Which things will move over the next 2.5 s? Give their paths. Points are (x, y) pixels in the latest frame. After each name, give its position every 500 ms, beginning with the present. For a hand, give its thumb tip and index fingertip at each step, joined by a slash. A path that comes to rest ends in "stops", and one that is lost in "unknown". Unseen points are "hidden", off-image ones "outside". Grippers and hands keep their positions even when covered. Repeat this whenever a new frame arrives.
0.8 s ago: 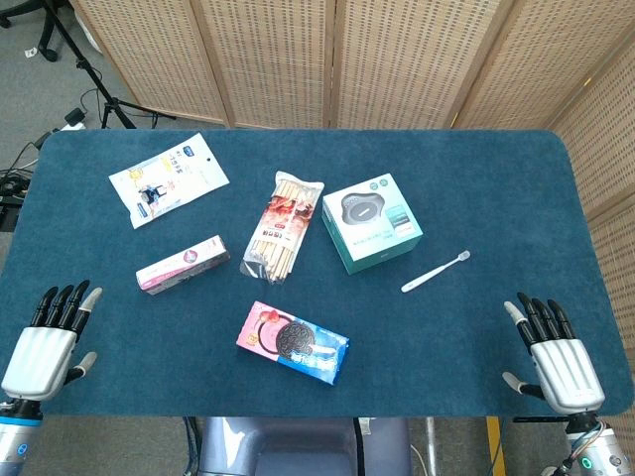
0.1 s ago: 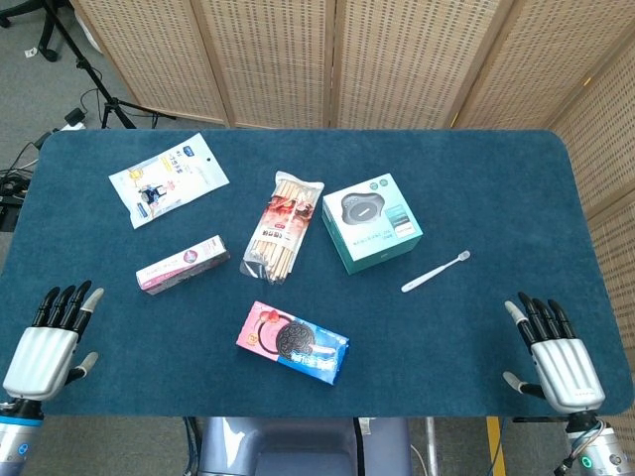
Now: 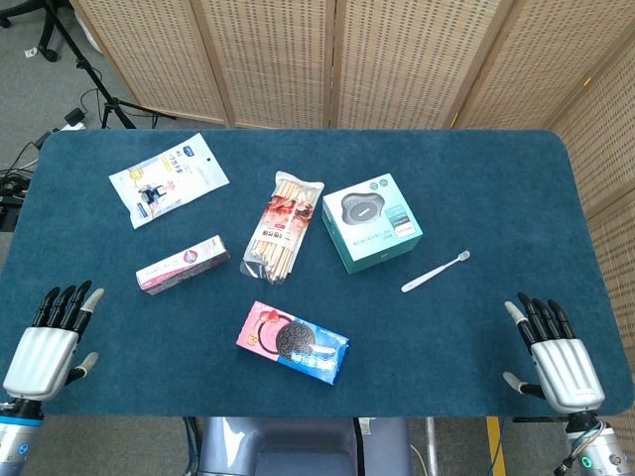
left robot hand: (96, 354)/(102, 290) (98, 349)/(103, 288) (105, 325)/(125, 279) (121, 296)/(142, 260) (136, 282)/(156, 254) (143, 281)/(162, 258)

